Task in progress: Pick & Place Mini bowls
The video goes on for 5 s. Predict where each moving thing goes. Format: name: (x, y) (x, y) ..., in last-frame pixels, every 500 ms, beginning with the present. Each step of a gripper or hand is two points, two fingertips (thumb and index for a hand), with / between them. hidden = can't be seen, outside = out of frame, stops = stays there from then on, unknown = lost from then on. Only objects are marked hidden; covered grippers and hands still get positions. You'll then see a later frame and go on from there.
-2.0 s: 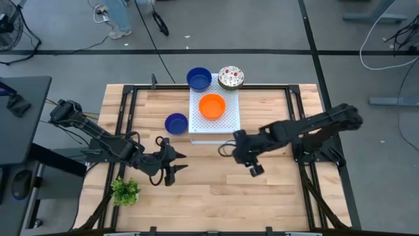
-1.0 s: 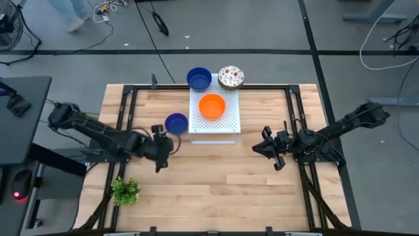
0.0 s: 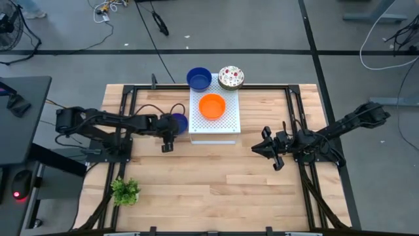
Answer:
blue mini bowl: (176, 124) (174, 125) (183, 101) (192, 77) (197, 66) (197, 70) (198, 73) (198, 76) stops
robot's left gripper: (177, 133)/(177, 137) (176, 135)/(176, 135) (179, 106)/(179, 107) (202, 76)/(202, 76) (202, 79)/(202, 79) (202, 81)/(203, 82) (202, 82)/(203, 83) (201, 79)/(203, 85) (205, 83)/(205, 84) (193, 76)/(193, 76) (176, 80)/(176, 80)

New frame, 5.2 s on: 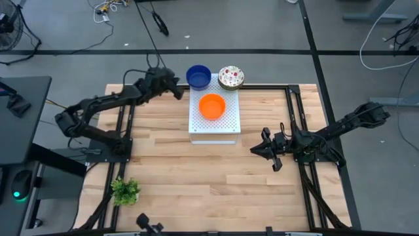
robot's left gripper: (179, 78)/(180, 79) (189, 77)/(189, 77) (179, 81)/(179, 82) (166, 98)/(166, 98) (157, 112)/(157, 112) (155, 121)/(155, 121) (162, 129)/(162, 129) (164, 132)/(164, 132) stops
robot's right gripper: (251, 152)/(250, 150) (251, 152)/(250, 150) (253, 152)/(252, 150) (260, 140)/(260, 138) (266, 131)/(266, 129) (262, 132)/(262, 131) (262, 132)/(262, 130) (261, 133)/(261, 131) (260, 135)/(260, 133) (261, 138)/(260, 136) (262, 143)/(262, 141)

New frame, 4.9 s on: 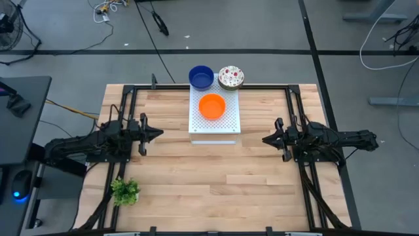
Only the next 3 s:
human hand: outside outside outside outside outside (24, 200)/(9, 184) (24, 189)/(15, 174)

